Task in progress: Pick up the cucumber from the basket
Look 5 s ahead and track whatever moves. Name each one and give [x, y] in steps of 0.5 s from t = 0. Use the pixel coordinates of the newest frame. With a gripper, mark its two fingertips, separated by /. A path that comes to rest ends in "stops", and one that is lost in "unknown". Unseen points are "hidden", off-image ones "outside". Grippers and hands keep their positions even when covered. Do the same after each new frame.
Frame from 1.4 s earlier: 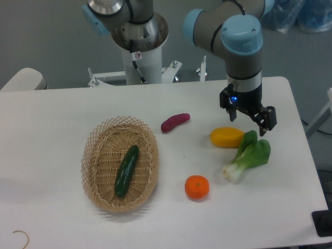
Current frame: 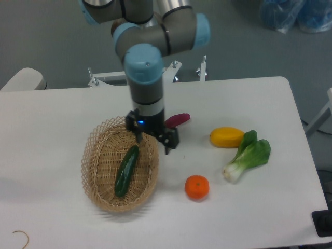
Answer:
green cucumber: [127, 171] [127, 171] [127, 171] [127, 171] [127, 171] [128, 171] [131, 171] [149, 165] [185, 155] [245, 142] [266, 139]
gripper: [192, 136]/[169, 124] [170, 139]/[148, 127] [166, 144]/[145, 132] [167, 149]/[146, 137] [169, 156]/[148, 144] [166, 154]/[152, 147] [165, 153]/[159, 150] [169, 149]/[163, 146] [223, 139]/[216, 136] [292, 135]/[284, 131] [301, 135]/[293, 132]

